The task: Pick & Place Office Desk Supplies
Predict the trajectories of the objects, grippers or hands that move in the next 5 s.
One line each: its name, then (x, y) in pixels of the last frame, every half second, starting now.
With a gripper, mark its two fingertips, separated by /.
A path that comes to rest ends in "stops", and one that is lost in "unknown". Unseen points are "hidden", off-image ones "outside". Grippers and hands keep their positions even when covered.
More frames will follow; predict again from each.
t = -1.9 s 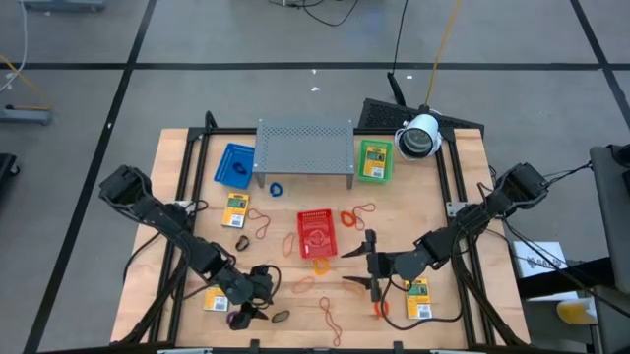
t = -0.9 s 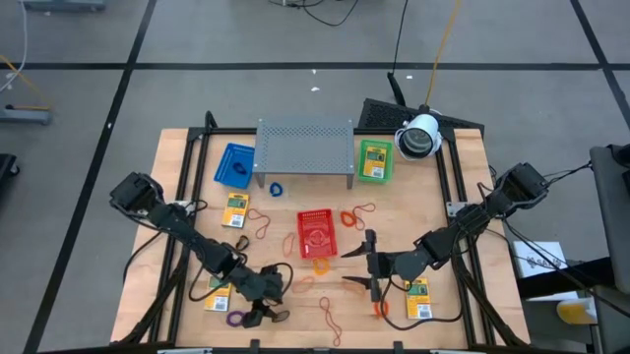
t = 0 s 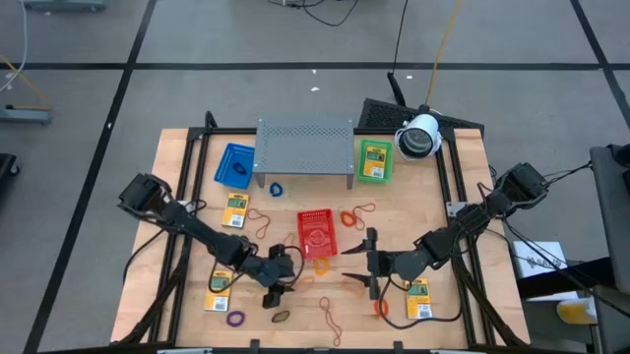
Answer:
thin red rubber band: (303, 285) (303, 285) (303, 285) (303, 285) (303, 284) (302, 281) (300, 269) (300, 257) (286, 224) (254, 170) (239, 153)
robot's left gripper: (296, 277)/(295, 291) (298, 278)/(297, 292) (296, 274)/(295, 288) (295, 273)/(294, 288) (296, 284)/(295, 289) (302, 288)/(302, 288) (302, 278)/(302, 278) (295, 259)/(295, 260) (290, 223)/(290, 224) (240, 162)/(240, 162) (221, 145)/(221, 145)
robot's right gripper: (342, 273)/(342, 254) (342, 272)/(342, 253) (342, 272)/(342, 253) (342, 272)/(342, 253) (342, 272)/(342, 253) (342, 272)/(342, 253) (342, 272)/(342, 253) (342, 272)/(342, 253) (342, 272)/(342, 253) (338, 265)/(338, 246) (334, 259)/(334, 240)

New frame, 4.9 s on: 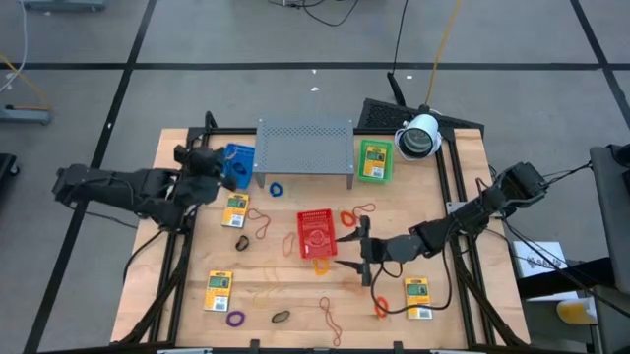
thin red rubber band: (238, 151) (241, 161) (242, 168) (243, 172) stops
robot's left gripper: (224, 147)/(224, 147) (217, 143)/(217, 143) (224, 148)/(226, 149) (231, 149)/(237, 153) (251, 175)/(255, 181) (272, 228)/(272, 237) (277, 265)/(275, 274) (277, 289)/(275, 298) (288, 269)/(288, 279) (280, 215)/(282, 223) (277, 198)/(281, 204)

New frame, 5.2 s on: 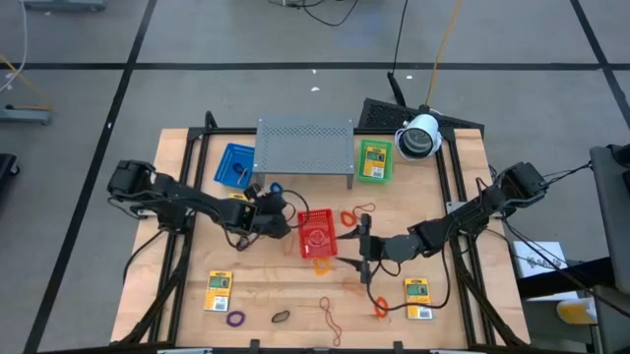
blue hair tie: (276, 189) (276, 189) (276, 189) (276, 189) (276, 189) (276, 189) (276, 189) (276, 189) (277, 189) (282, 195) (286, 201)
robot's left gripper: (279, 198)/(284, 205) (281, 200)/(288, 203) (281, 206)/(288, 209) (281, 202)/(288, 205) (278, 193)/(285, 195) (276, 187)/(283, 189) (277, 189)/(284, 191) (277, 189)/(284, 191) (279, 192)/(283, 193) (285, 197)/(286, 198) (291, 200)/(292, 201)
robot's right gripper: (335, 255)/(336, 237) (342, 240)/(346, 223) (344, 244)/(346, 227) stops

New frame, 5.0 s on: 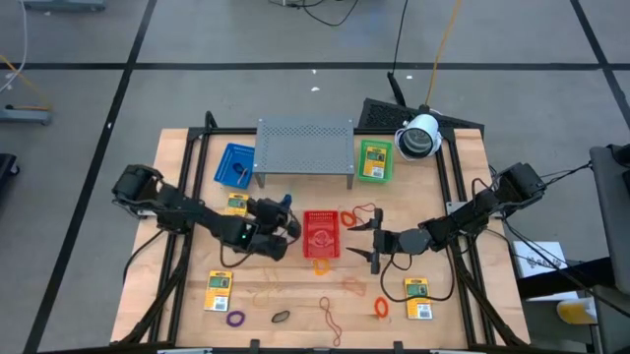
blue hair tie: (286, 201) (296, 206) (306, 210) (314, 219) (314, 237) (315, 249) stops
robot's left gripper: (291, 200)/(292, 201) (291, 201)/(292, 201) (309, 214)/(310, 215) (316, 222)/(316, 223) (314, 238)/(314, 241) (315, 239)/(314, 250) (313, 259)/(309, 271) (281, 285)/(279, 297) (261, 308)/(258, 320) (239, 309)/(238, 321) (233, 316)/(233, 327)
robot's right gripper: (346, 247)/(348, 230) (346, 247)/(347, 230) (344, 237)/(346, 220) (341, 224)/(345, 208) (340, 222)/(345, 207) (341, 223)/(344, 209) (342, 243)/(342, 226) (349, 266)/(346, 248) stops

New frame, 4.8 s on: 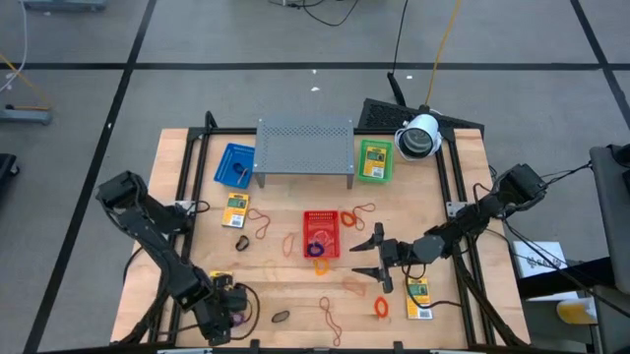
purple hair tie: (235, 319) (235, 319) (235, 319) (236, 319) (238, 321) (243, 317) (255, 305) (283, 274) (308, 247) (318, 240) (319, 237)
robot's left gripper: (235, 314)/(235, 326) (235, 313)/(236, 325) (236, 309)/(237, 321) (235, 309)/(236, 320) (233, 313)/(234, 317) (235, 317)/(235, 317) (249, 297)/(249, 297) (278, 271)/(278, 271) (303, 240)/(303, 241) (312, 235)/(312, 236) (313, 232)/(314, 236)

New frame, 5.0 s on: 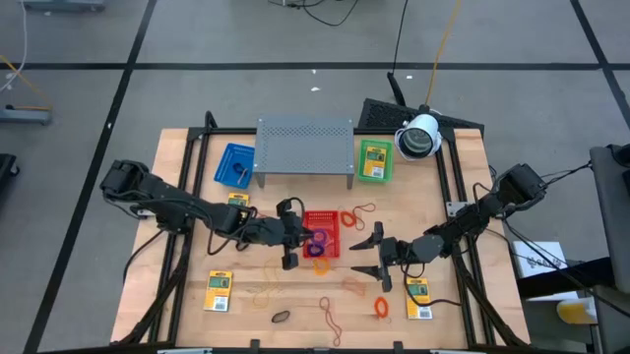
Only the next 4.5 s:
robot's left gripper: (313, 232)/(314, 236) (315, 233)/(315, 236) (315, 232)/(316, 240) (315, 236)/(315, 243) (315, 237)/(316, 245) (315, 239)/(316, 247) stops
robot's right gripper: (351, 267)/(349, 249) (351, 267)/(349, 249) (351, 267)/(349, 250) (350, 255)/(351, 236) (354, 237)/(358, 220) (354, 233)/(358, 218) (352, 230)/(357, 215) (352, 229)/(355, 214) (347, 229)/(350, 216) (351, 219)/(351, 219)

